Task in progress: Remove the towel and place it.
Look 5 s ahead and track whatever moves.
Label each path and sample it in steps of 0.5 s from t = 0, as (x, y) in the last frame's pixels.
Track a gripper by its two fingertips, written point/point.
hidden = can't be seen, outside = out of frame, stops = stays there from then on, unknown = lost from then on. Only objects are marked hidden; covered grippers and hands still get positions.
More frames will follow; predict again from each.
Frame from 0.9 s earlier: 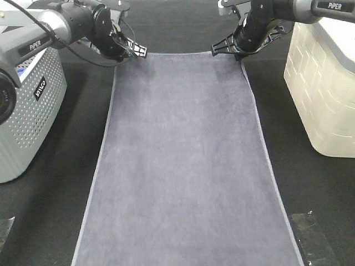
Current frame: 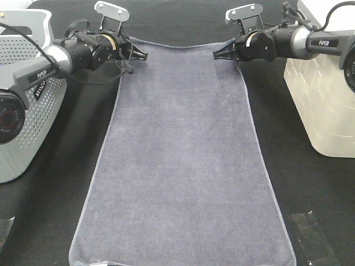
left gripper: (130, 43)/(129, 40) (133, 58)/(133, 47) (134, 50)/(138, 35) (138, 27)/(145, 11) (138, 9)/(148, 1) outside outside outside outside outside outside
right gripper: (234, 47)/(235, 43) (228, 66)/(226, 48) (231, 52)/(232, 34) (240, 27)/(258, 19) (240, 23)/(265, 18) outside outside outside outside outside outside

